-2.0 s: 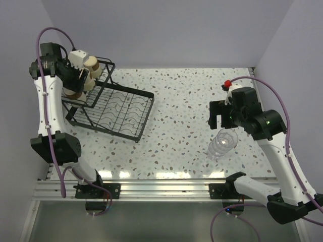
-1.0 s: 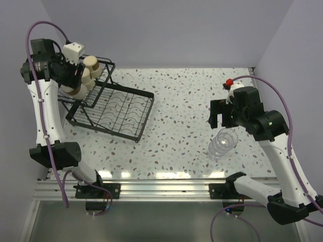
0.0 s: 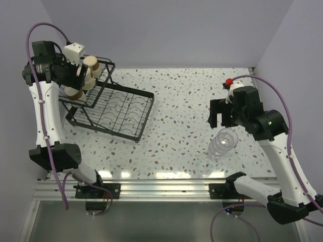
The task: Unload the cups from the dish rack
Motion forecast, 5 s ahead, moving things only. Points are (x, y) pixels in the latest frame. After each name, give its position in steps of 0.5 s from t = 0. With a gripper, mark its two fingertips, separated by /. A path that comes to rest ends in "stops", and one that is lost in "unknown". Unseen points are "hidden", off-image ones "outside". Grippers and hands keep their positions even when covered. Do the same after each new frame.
cream cup with brown band: (75, 95) (75, 95) (75, 95) (75, 86) (86, 69) (121, 82) (125, 85) (125, 89) (126, 91) (127, 94) (158, 104)
robot's left gripper: (68, 77)/(84, 84) (66, 84)/(83, 90) (72, 91)/(86, 96) (65, 79)/(80, 85) (78, 60)/(92, 68) (122, 74)/(127, 86) (125, 77)/(129, 90) (127, 80)/(129, 94) (127, 80)/(129, 94) (129, 84)/(131, 97) (123, 85)/(131, 98)
robot's right gripper: (209, 120)/(229, 117) (209, 120)/(229, 117) (210, 120)/(229, 117) (209, 120)/(229, 117) (199, 115)/(216, 110) (151, 96)/(156, 94) (129, 100)/(132, 100) (135, 92)/(139, 92) (133, 87)/(135, 88) (131, 92)/(131, 93) (157, 103)/(158, 103)

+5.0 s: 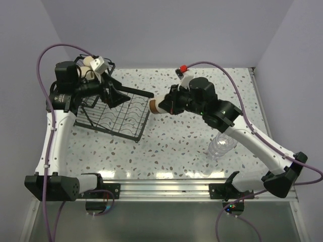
cream cup with brown band: (161, 105) (177, 141) (176, 151) stops
cream cup with brown band: (87, 79) (87, 79) (87, 79) (87, 79) (87, 79) (87, 79) (87, 79) (85, 77) (84, 74) (97, 69) (115, 72)
robot's left gripper: (122, 84)/(130, 97) (82, 67)/(102, 76) (73, 71)/(93, 78) (74, 72)/(93, 80) (77, 73)/(96, 83) (78, 70)/(95, 79) (78, 69)/(94, 76) (80, 70)/(93, 76) (75, 64)/(90, 71) (85, 52)/(99, 59) (105, 61)/(113, 70)
robot's right gripper: (159, 105)/(160, 105) (174, 142)/(174, 141) (170, 152)/(170, 152) (163, 158)/(171, 152) (156, 148)/(168, 137) (159, 144)/(172, 134) (159, 144)/(172, 134) (159, 144)/(172, 134) (160, 143)/(172, 133) (146, 114)/(158, 108) (120, 86)/(125, 87)

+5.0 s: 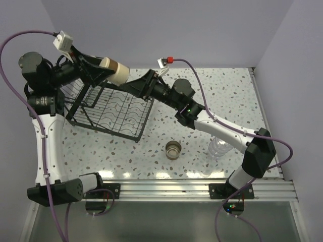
cream cup with brown band: (115, 71) (122, 82) (140, 98) (169, 129) (174, 144) (177, 149) stops
robot's left gripper: (106, 62)/(113, 70) (111, 73)/(117, 79) (102, 76)/(116, 83) (87, 73)/(106, 81) (86, 73)/(105, 81) (86, 73)/(105, 81) (78, 62)/(98, 69) (78, 53)/(97, 60) (85, 58)/(101, 64) (86, 61)/(100, 65) (82, 47)/(98, 53)
robot's right gripper: (120, 86)/(125, 87) (122, 83)/(122, 83) (144, 94)/(145, 94) (169, 142)/(170, 142) (171, 149)/(171, 149) (171, 154)/(172, 153) (158, 155)/(172, 143) (158, 152)/(172, 138) (159, 152)/(173, 139) (159, 152)/(173, 139) (155, 141)/(170, 128)

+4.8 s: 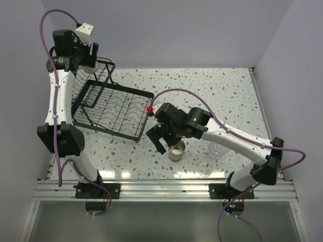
cream cup with brown band: (89, 63) (110, 66) (124, 82) (129, 87) (142, 96) (170, 125) (177, 144) (178, 147) stops
robot's left gripper: (81, 54)/(96, 59) (99, 50)/(112, 60) (121, 73)/(126, 83) (124, 74)/(128, 83) (124, 79)/(132, 89) (110, 76)/(124, 87) (107, 78)/(122, 88) (106, 78)/(121, 88) (105, 77)/(121, 88) (101, 81)/(118, 92) (92, 98)/(110, 109)
robot's right gripper: (158, 149)/(173, 136) (153, 105)/(165, 97) (136, 83)/(141, 83) (135, 84)/(136, 85) (144, 93)/(144, 93) (168, 131)/(169, 131) (176, 144)/(176, 144) (173, 150)/(174, 150) (161, 153)/(173, 137) (201, 96)/(220, 96) (246, 103)/(265, 114)

